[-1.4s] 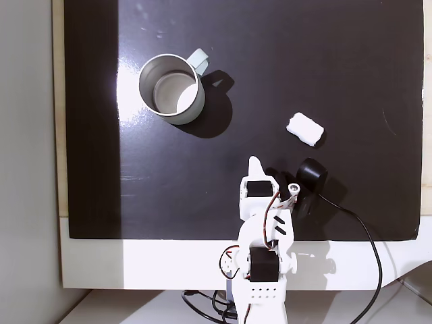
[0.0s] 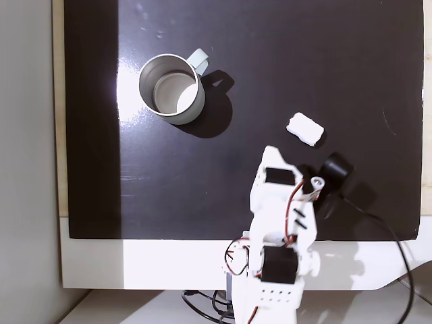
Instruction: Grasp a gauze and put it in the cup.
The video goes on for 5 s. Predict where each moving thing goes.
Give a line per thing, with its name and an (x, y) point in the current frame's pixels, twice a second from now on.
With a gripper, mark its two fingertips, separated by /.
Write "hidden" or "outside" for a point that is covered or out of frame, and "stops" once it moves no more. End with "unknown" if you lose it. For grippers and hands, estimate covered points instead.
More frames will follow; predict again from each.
white folded gauze: (305, 129) (305, 129) (305, 129) (305, 129) (305, 129) (304, 130) (304, 129) (300, 122) (258, 93) (188, 74) hidden
gripper: (271, 148)/(271, 148) (304, 144)/(307, 141) (303, 145)/(316, 132) (303, 144)/(324, 120) (302, 142)/(322, 120) (302, 137)/(309, 129) (302, 139)/(306, 135) (310, 132)/(314, 126) (266, 93)/(269, 87) (199, 76)/(199, 69) (164, 90)/(162, 83)

